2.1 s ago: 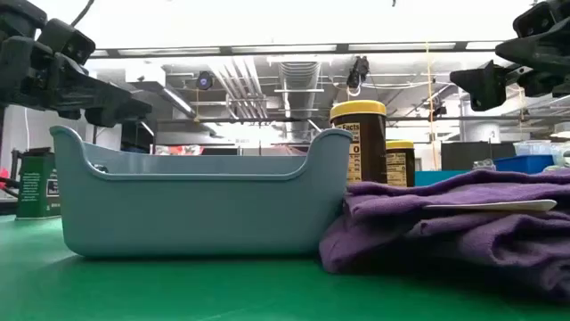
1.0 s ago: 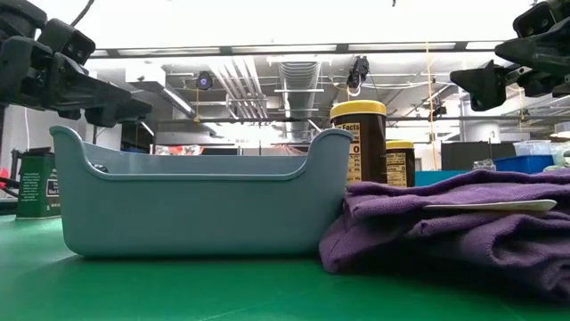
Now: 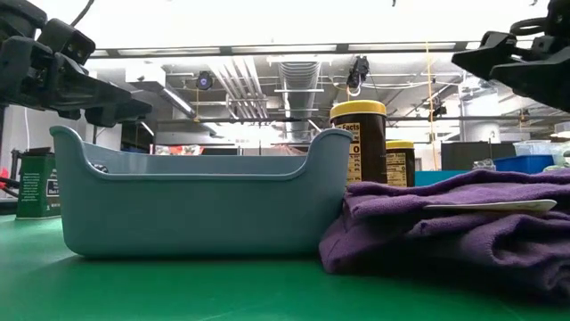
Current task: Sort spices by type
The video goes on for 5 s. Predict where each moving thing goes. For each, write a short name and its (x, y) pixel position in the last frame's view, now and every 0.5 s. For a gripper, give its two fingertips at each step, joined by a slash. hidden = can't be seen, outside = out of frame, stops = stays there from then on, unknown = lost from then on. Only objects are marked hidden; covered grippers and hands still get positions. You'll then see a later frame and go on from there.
small jar of light brown spice: hidden hidden hidden hidden hidden hidden hidden hidden hidden (153, 141) (230, 108)
robot's left gripper: (150, 110)/(131, 101) (153, 107)/(137, 97) (157, 3)/outside (76, 61)/(91, 33) (88, 63)/(118, 39) (127, 67)/(134, 33) (149, 128)/(131, 106) (134, 184)/(112, 176) (132, 209)/(116, 207) (148, 144)/(135, 135) (237, 132)/(242, 127)
robot's right gripper: (488, 83)/(451, 71) outside/(446, 14) (416, 0)/(423, 33) outside/(414, 10) outside/(411, 12) outside/(403, 19) stops

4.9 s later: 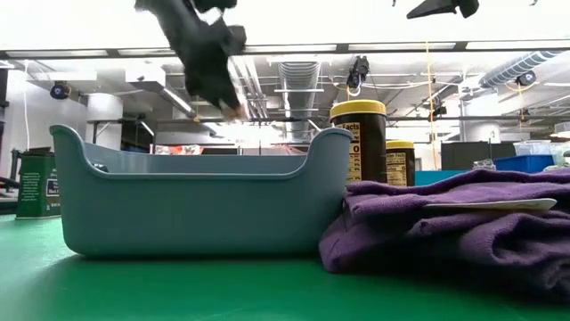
robot's left gripper: (235, 117)/(238, 112) (244, 164)/(253, 161) (232, 187)/(239, 186) (233, 187)/(241, 187) (226, 194)/(234, 195) (227, 188)/(236, 188) (226, 125)/(236, 117) (225, 60)/(235, 44) (221, 44)/(231, 27) (214, 52)/(224, 37) (212, 54)/(223, 39)
robot's right gripper: outside/(403, 19) outside/(404, 19) outside/(404, 19) outside/(405, 19) outside/(405, 19) outside/(405, 19) outside/(397, 19) (362, 21)/(390, 37) (385, 85)/(423, 91) (369, 121)/(406, 126) (376, 152)/(414, 155)

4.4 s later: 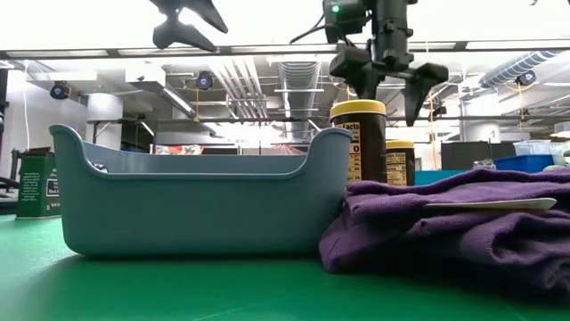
brown jar with yellow lid: (398, 175) (398, 175) (399, 175) (390, 140) (375, 113) (393, 145) (414, 170) (419, 177) stops
robot's left gripper: (216, 50)/(226, 34) (212, 54)/(223, 39) (212, 54)/(223, 39) (212, 54)/(223, 40) (214, 52)/(226, 37) (216, 39)/(227, 23) (214, 40)/(226, 22) (214, 40)/(226, 23) (214, 40)/(226, 23) (208, 46)/(221, 28) (137, 60)/(156, 39)
robot's right gripper: (371, 120)/(408, 124) (376, 146)/(413, 149) (383, 159)/(412, 161) (385, 139)/(409, 144) (359, 99)/(379, 108) (387, 137)/(404, 139) (410, 163)/(427, 163) (411, 169)/(427, 170) (406, 168)/(431, 168) (400, 135)/(424, 137) (394, 69)/(414, 76)

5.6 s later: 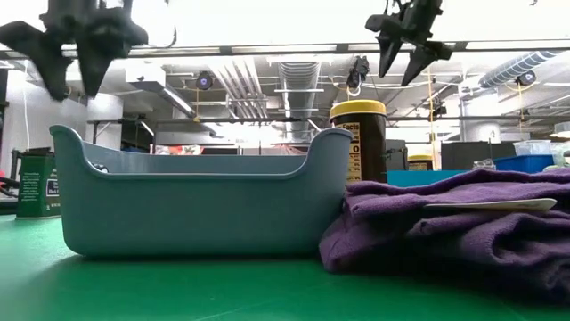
green tin of black pepper: (45, 184) (45, 184) (47, 184) (48, 184) (82, 144) (104, 145) (125, 146) (138, 146) hidden hidden hidden
robot's left gripper: (54, 102)/(85, 99) (30, 154)/(64, 155) (43, 166)/(64, 166) (49, 168)/(64, 169) (82, 134)/(95, 132) (127, 106)/(137, 105) (141, 144)/(151, 144) (138, 155)/(148, 156) (141, 163)/(150, 164) (134, 169)/(146, 170) (128, 164)/(149, 166)
robot's right gripper: (381, 80)/(401, 87) (375, 91)/(395, 98) (375, 88)/(395, 96) (375, 88)/(395, 95) (375, 88)/(395, 95) (373, 87)/(391, 94) stops

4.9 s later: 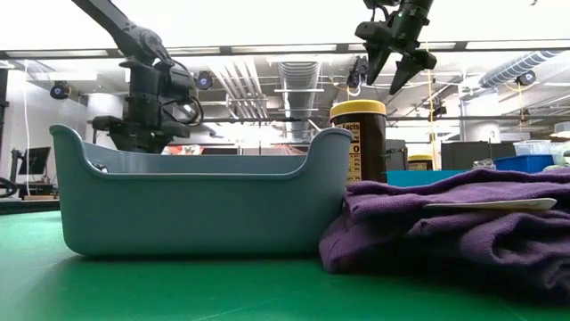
robot's left gripper: (129, 167)/(150, 169) (138, 136)/(159, 134) (162, 107)/(180, 99) (166, 103)/(183, 95) (168, 102)/(185, 94) (168, 101)/(185, 93) (171, 100)/(187, 92) (171, 100)/(188, 91) (170, 101)/(186, 92) (166, 79)/(178, 66) (160, 70)/(171, 56)
robot's right gripper: (370, 86)/(390, 94) (363, 76)/(382, 86) outside/(446, 16) outside outside outside outside outside outside outside/(461, 1) outside

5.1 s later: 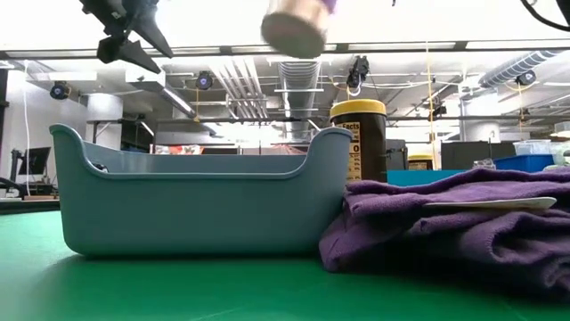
garlic powder jar with purple label: (301, 14) (269, 52) (273, 93) (279, 121) (283, 134) (284, 138) (281, 150) stops
robot's left gripper: (160, 71)/(171, 58) (159, 73)/(170, 60) (160, 76)/(170, 64) (158, 78)/(169, 68) (158, 78)/(168, 68) (157, 78)/(168, 69) (157, 79)/(168, 69) (157, 79)/(168, 69) (152, 78)/(162, 66) (149, 58)/(160, 33) outside
robot's right gripper: outside outside/(295, 32) (276, 33)/(289, 69) (291, 61)/(292, 93) (292, 78)/(291, 103) (292, 79)/(289, 105) (292, 76)/(289, 106) (296, 40)/(297, 83) outside/(333, 6) outside outside

